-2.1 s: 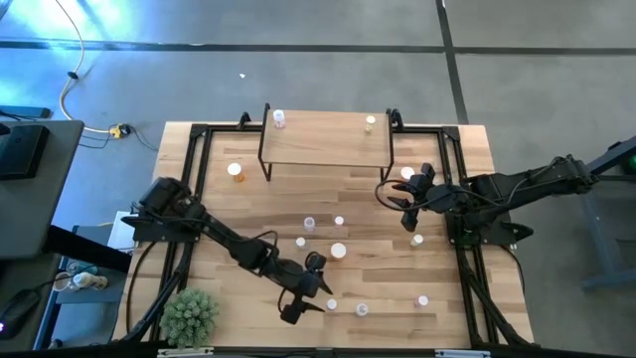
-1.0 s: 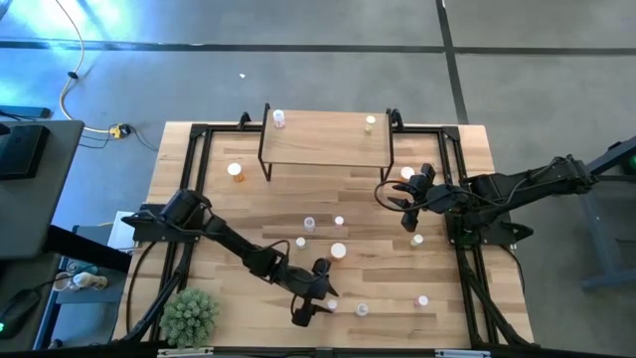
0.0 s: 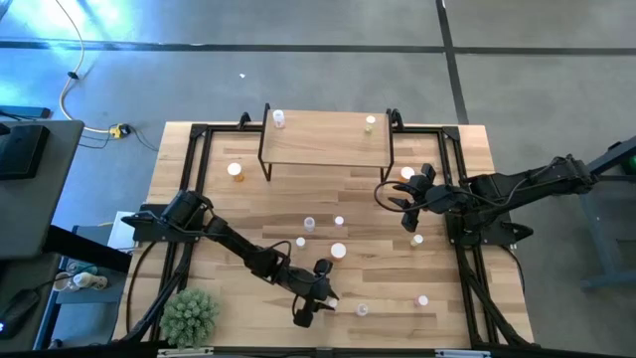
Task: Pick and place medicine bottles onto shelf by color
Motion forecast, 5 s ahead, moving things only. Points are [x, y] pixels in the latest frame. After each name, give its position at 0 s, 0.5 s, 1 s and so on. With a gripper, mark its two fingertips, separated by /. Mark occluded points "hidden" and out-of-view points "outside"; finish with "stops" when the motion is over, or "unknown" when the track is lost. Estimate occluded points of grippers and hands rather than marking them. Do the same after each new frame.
small pink medicine bottle: [332, 305] [336, 301] [339, 248] [318, 162] [308, 119] [309, 120] [307, 121] [306, 121] hidden hidden hidden
robot's left gripper: [338, 302]/[335, 310] [343, 297]/[340, 306] [345, 240]/[344, 249] [321, 140]/[325, 148] [309, 111]/[314, 116] [307, 113]/[312, 117] [306, 116]/[312, 120] [305, 115]/[312, 119] [303, 113]/[314, 120] [306, 102]/[318, 108] [313, 91]/[323, 102]
robot's right gripper: [389, 198]/[393, 188] [389, 200]/[393, 191] [388, 202]/[392, 193] [383, 206]/[388, 198] [379, 211]/[384, 203] stops

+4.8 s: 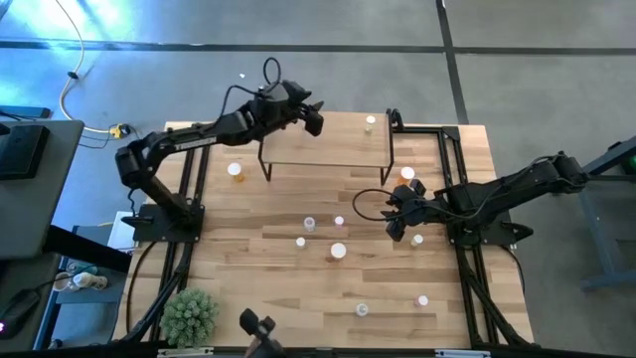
robot's left gripper: [311, 94]/[322, 102] [312, 114]/[319, 127] [321, 173]/[324, 188] [320, 199]/[321, 215] stops
robot's right gripper: [381, 212]/[386, 204] [381, 212]/[386, 204] [381, 214]/[386, 206] [378, 238]/[378, 228] [374, 239]/[374, 229] [366, 242]/[364, 225] [350, 262]/[347, 241] [341, 262]/[339, 241] [337, 262]/[335, 242] stops

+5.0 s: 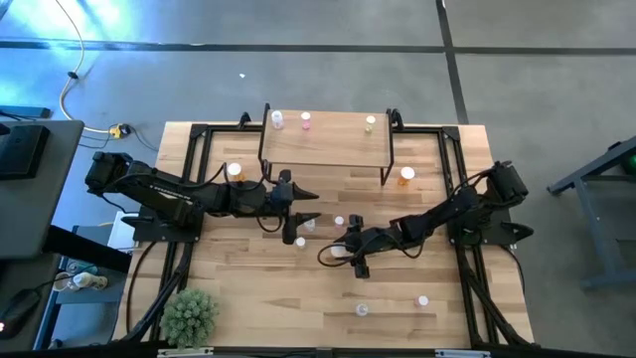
large orange medicine bottle: [339, 252] [340, 224] [343, 176] [345, 127] [341, 125] stops
robot's left gripper: [319, 197]/[321, 213] [316, 195]/[318, 211] [315, 196]/[318, 212] [315, 197]/[317, 213] [314, 197]/[316, 213] [314, 197]/[316, 213] [314, 197]/[316, 213] [314, 197]/[316, 213] [314, 197]/[316, 213] [308, 202]/[311, 217] [297, 220]/[300, 235]
robot's right gripper: [335, 259]/[334, 245] [335, 248]/[334, 233] [334, 174]/[340, 160] [332, 123]/[340, 113] [331, 128]/[338, 119] [333, 126]/[341, 117] [332, 124]/[343, 111] [347, 148]/[355, 133] [367, 186]/[374, 170] [367, 216]/[370, 201] [363, 221]/[366, 204]

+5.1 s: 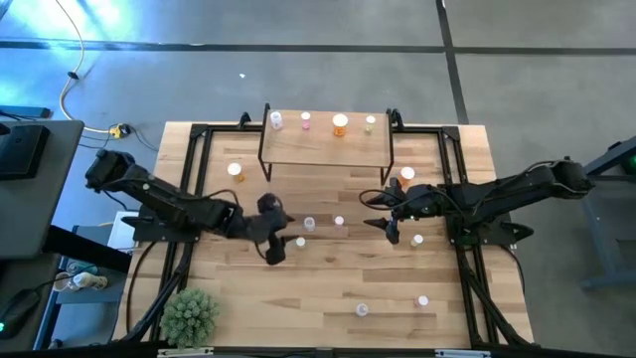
small yellow medicine bottle: [300, 244] [300, 244] [300, 244] [300, 244] [300, 244] [300, 244] [300, 244] [301, 245] [323, 258] [333, 243] [333, 243]
robot's left gripper: [294, 221]/[298, 236] [282, 231]/[286, 246] [283, 234]/[288, 248] [291, 239]/[297, 252] [295, 238]/[301, 251] [299, 235]/[305, 247] [301, 238]/[304, 246] [303, 244]/[305, 249] [324, 255]/[325, 261] [333, 239]/[334, 245] [335, 238]/[335, 244]
robot's right gripper: [363, 221]/[366, 204] [363, 221]/[366, 204] [363, 221]/[365, 204] [363, 221]/[365, 204] [363, 221]/[365, 204] [363, 221]/[365, 204] [363, 221]/[365, 204] [363, 221]/[365, 204] [359, 234]/[357, 216] [344, 245]/[341, 226] [332, 250]/[329, 231]

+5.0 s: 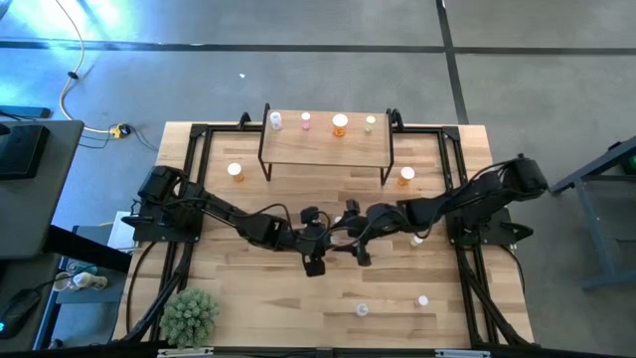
small yellow medicine bottle: [333, 243] [334, 242] [335, 241] [335, 239] [344, 221] [364, 178] [384, 135] [377, 135] [371, 139] stops
robot's left gripper: [335, 238]/[335, 244] [335, 235]/[336, 241] [335, 234]/[336, 240] [336, 232]/[337, 241] [331, 223]/[334, 240] [327, 208]/[329, 226] stops
robot's right gripper: [332, 250]/[329, 231] [332, 247]/[330, 234] [332, 244]/[330, 236] [332, 244]/[330, 237] [337, 231]/[337, 223] [360, 174]/[364, 166] [386, 121]/[392, 116] [368, 134]/[374, 129] [364, 138]/[369, 134] stops

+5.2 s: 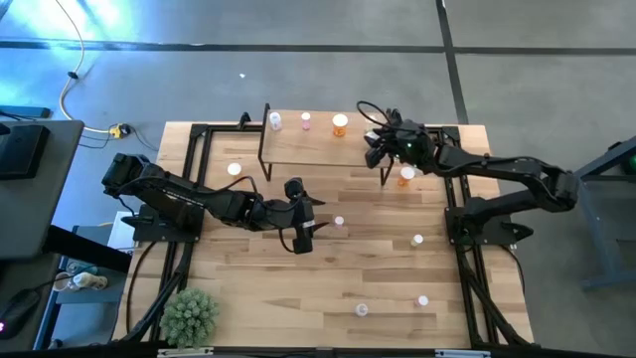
white clear-capped medicine bottle: [309, 225] [309, 225] [309, 225] [309, 225] [309, 225] [309, 225] [310, 225] [310, 225] [311, 226] [310, 219] [301, 189]
robot's left gripper: [325, 204]/[328, 222] [321, 205]/[324, 222] [314, 207]/[317, 224] [294, 218]/[299, 234] [292, 220]/[298, 234] [303, 218]/[309, 232] [310, 216]/[316, 230] [312, 217]/[316, 226] [313, 218]/[317, 226] [313, 210]/[316, 218] [302, 179]/[306, 187]
robot's right gripper: [364, 137]/[372, 131] [372, 148]/[379, 141] [376, 201]/[380, 193] [374, 212]/[377, 203] stops

